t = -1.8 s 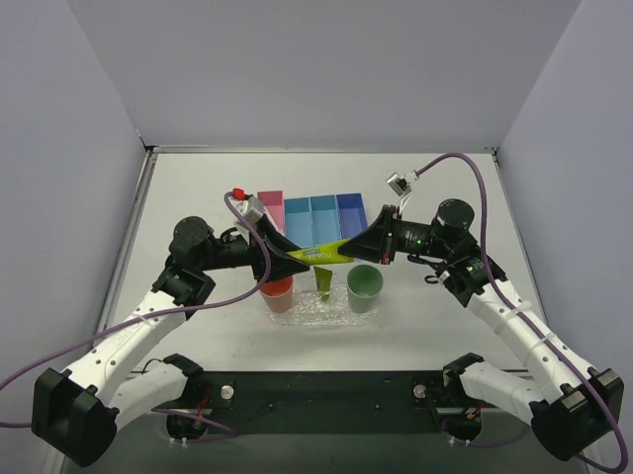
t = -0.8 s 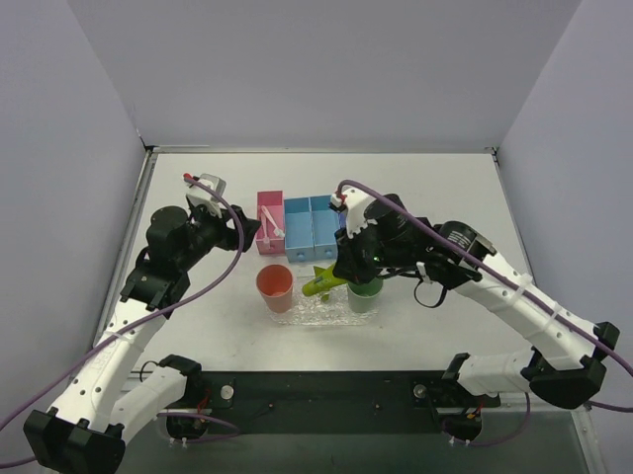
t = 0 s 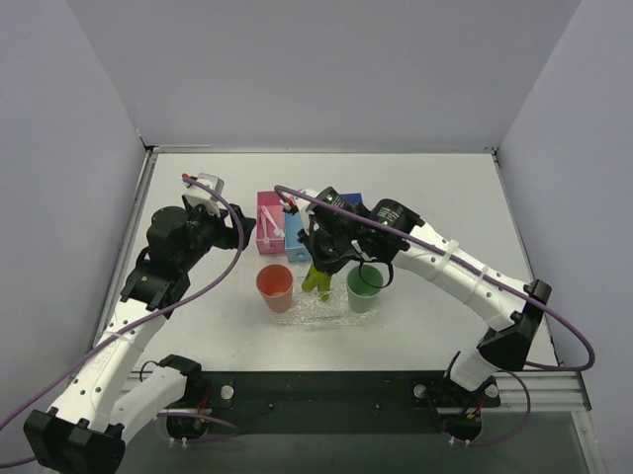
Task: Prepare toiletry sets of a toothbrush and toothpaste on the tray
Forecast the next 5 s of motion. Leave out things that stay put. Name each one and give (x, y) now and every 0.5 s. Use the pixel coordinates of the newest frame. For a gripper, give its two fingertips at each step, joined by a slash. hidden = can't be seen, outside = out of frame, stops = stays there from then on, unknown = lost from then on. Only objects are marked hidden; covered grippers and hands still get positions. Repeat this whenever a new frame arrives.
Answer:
robot's left gripper: (228, 211)/(255, 219) (227, 211)/(255, 219) (227, 211)/(254, 219) (227, 211)/(254, 219) (227, 211)/(254, 219) (223, 212)/(251, 219) (212, 210)/(241, 215) (210, 210)/(240, 216) (210, 211)/(240, 216) (205, 213)/(235, 218) (242, 218)/(263, 220)
robot's right gripper: (316, 268)/(319, 265) (315, 268)/(317, 265) (314, 266)/(317, 264) (313, 268)/(315, 265) (311, 270)/(313, 267) (308, 271)/(311, 269) (306, 273)/(308, 270) (304, 274)/(307, 271) (300, 274)/(306, 268) (305, 260)/(314, 253) (347, 224)/(357, 220)

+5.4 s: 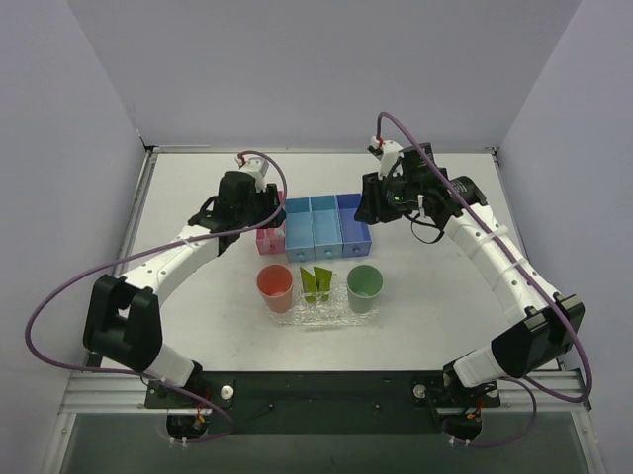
white toothbrush: (273, 222) hidden hidden hidden hidden (274, 211) (279, 210) (285, 209) (287, 208) (288, 208) (300, 226)
robot's left gripper: (269, 215)/(285, 215) (272, 231)/(287, 229) (275, 233)/(286, 232) (276, 231)/(284, 230) (274, 225)/(280, 224) (264, 221)/(269, 220) (271, 225)/(277, 225) (276, 235)/(281, 236) (281, 237)/(286, 238) (282, 238)/(291, 239) (267, 207)/(287, 209)
robot's right gripper: (356, 217)/(365, 214) (354, 219)/(363, 216) (353, 219)/(362, 216) (352, 219)/(361, 217) (351, 219)/(360, 216) (336, 210)/(345, 209) (292, 215)/(300, 215) (287, 215)/(295, 216) (281, 224)/(289, 225) (280, 223)/(283, 223) (296, 222)/(299, 221)

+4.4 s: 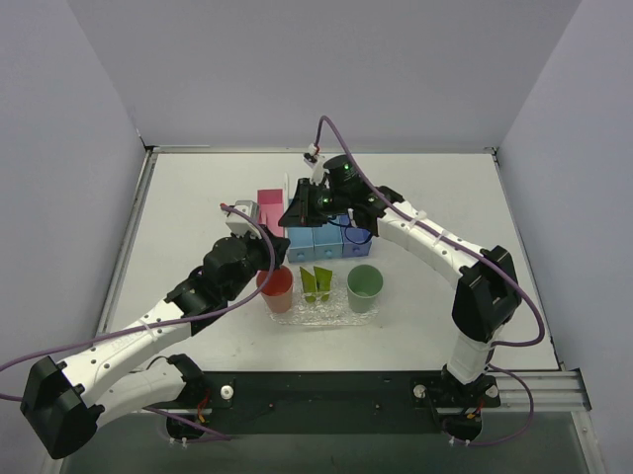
white toothbrush: (286, 205) (298, 224) (310, 242) (310, 260) (305, 257) (299, 248) (296, 245) (301, 245) (311, 248) (322, 251) (346, 292)
robot's left gripper: (283, 238)/(288, 239) (271, 214)/(291, 216) (292, 215)/(305, 221) (296, 216)/(304, 221) (299, 215)/(299, 215) (280, 211)/(281, 210) (272, 206)/(273, 205) (272, 207)/(273, 207) (264, 212)/(274, 207) (225, 190)/(250, 194) (217, 209)/(245, 214)
robot's right gripper: (280, 223)/(283, 223) (293, 221)/(295, 221) (306, 255)/(307, 254) (303, 267)/(304, 266) (302, 266)/(309, 261) (313, 273)/(327, 261) (309, 274)/(324, 262) (310, 268)/(315, 263) (313, 270)/(319, 265) (334, 275)/(340, 270) (376, 327)/(382, 323)

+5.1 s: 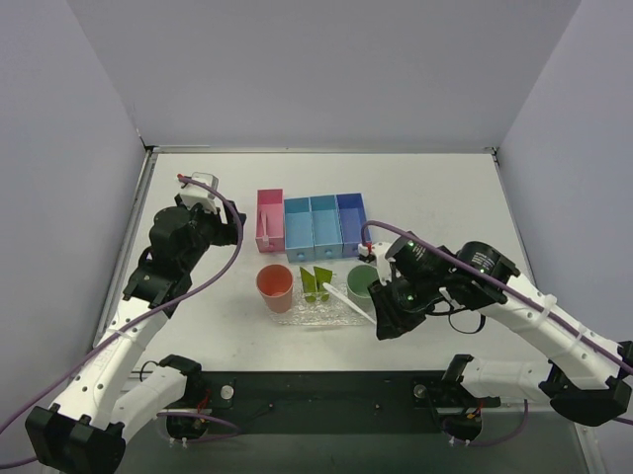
white toothbrush: (354, 306) (346, 315) (349, 311) (345, 313) (343, 311) (342, 308) stops
robot's right gripper: (379, 335)/(385, 331) (372, 341)/(378, 337) (370, 334)/(377, 331) (369, 336)/(375, 333) (367, 334)/(373, 330) (364, 327)/(370, 323) (361, 325)/(367, 321) (358, 322)/(364, 318) (355, 322)/(361, 318) stops

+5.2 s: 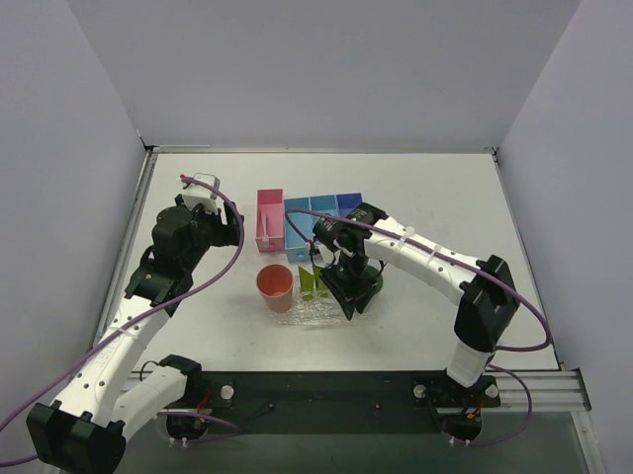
pink toothbrush: (264, 228) (264, 228) (264, 228) (264, 228) hidden hidden hidden hidden (263, 210) (254, 207) (263, 239)
robot's left gripper: (214, 211)/(242, 216) (214, 211)/(242, 216) (215, 212)/(243, 216) (236, 234)/(257, 233) (253, 242)/(273, 239) (260, 240)/(273, 238) (263, 242)/(269, 241) (263, 242)/(269, 241) (258, 228)/(264, 227) (243, 231)/(249, 231) (246, 263)/(252, 264)
robot's right gripper: (349, 318)/(358, 312) (345, 316)/(358, 307) (345, 294)/(359, 286) (371, 241)/(387, 239) (377, 236)/(392, 236) (377, 233)/(391, 233) (378, 233)/(392, 234) (379, 233)/(393, 234) (379, 231)/(393, 232) (379, 220)/(392, 222) (382, 223)/(395, 224)

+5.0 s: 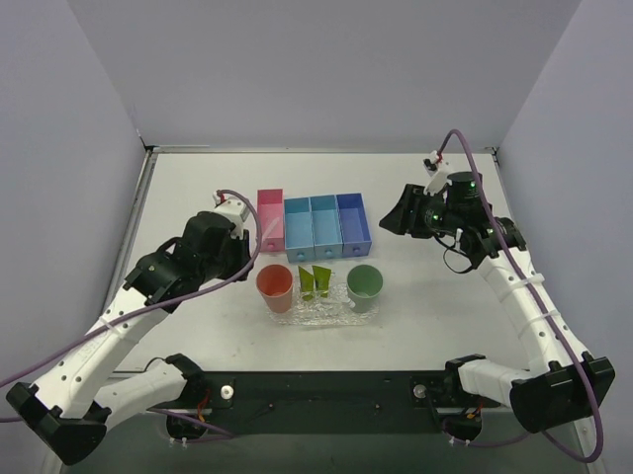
pink toothbrush: (262, 238) (271, 258) (280, 278) (288, 299) (287, 301) (286, 304) (286, 305) (290, 304) stops
robot's left gripper: (245, 262)/(252, 263) (251, 275)/(257, 277) (252, 290)/(257, 294) (253, 312)/(257, 316) (249, 316)/(254, 320) (255, 314)/(260, 318) (259, 313)/(264, 316) (264, 311)/(269, 315) (267, 311)/(272, 315) stops
robot's right gripper: (382, 222)/(395, 223) (387, 221)/(401, 222) (390, 224)/(405, 224) (393, 224)/(408, 225) (394, 227)/(409, 228) (394, 230)/(409, 231) (394, 232)/(410, 233) (395, 234)/(410, 235) (396, 236)/(412, 236) stops

